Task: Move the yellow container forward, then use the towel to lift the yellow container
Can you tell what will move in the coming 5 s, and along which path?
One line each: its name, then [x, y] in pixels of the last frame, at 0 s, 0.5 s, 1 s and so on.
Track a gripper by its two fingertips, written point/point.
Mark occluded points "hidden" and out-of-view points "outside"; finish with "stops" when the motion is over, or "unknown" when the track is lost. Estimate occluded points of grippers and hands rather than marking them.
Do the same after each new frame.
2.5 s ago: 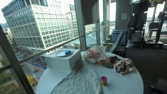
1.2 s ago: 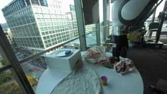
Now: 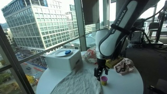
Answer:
yellow container with pink lid: [104, 81] [105, 80] [105, 80] [106, 79] [106, 77] [105, 75] [105, 75] [105, 75] [105, 75] [105, 75] hidden
gripper: [106, 75]/[99, 80] [108, 74]/[102, 80] [108, 75]/[103, 81] [107, 78]/[104, 81] [107, 75]/[104, 79] [107, 74]/[102, 77] [108, 71]/[103, 77] [110, 71]/[104, 78] [110, 79]/[102, 87] [102, 80]/[91, 83] [103, 81]/[92, 82]

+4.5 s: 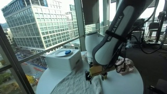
white towel: [80, 83] [80, 83] [80, 83] [79, 83] [80, 83] [84, 82] [93, 80] [100, 79] [103, 78] stops
gripper: [102, 80]/[91, 83] [102, 81]/[92, 82] [103, 84]/[94, 85] [99, 84]/[96, 85] [96, 83]/[96, 83] [97, 71]/[97, 72] [106, 65]/[105, 65] [112, 62]/[112, 62] [120, 62]/[116, 63] [120, 63]/[111, 66] [113, 67]/[103, 70]

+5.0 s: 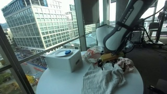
white towel: [103, 79] [103, 79] [103, 79] [103, 79] [104, 80] [104, 67] [105, 52] [108, 43] [105, 57] [102, 71] [100, 81]
gripper: [113, 67]/[103, 70] [110, 71]/[100, 74] [109, 73]/[100, 76] [107, 75]/[102, 77] [109, 72]/[103, 74] [107, 53]/[101, 57] [110, 29]/[104, 33] [111, 18]/[105, 22] [104, 39]/[99, 43] [103, 59]/[99, 63] [103, 70]/[100, 75]

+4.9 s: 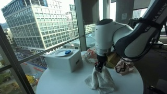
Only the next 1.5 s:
gripper: [104, 67]/[100, 72] [103, 76]/[100, 80] [104, 77]/[99, 83] [105, 73]/[97, 80]

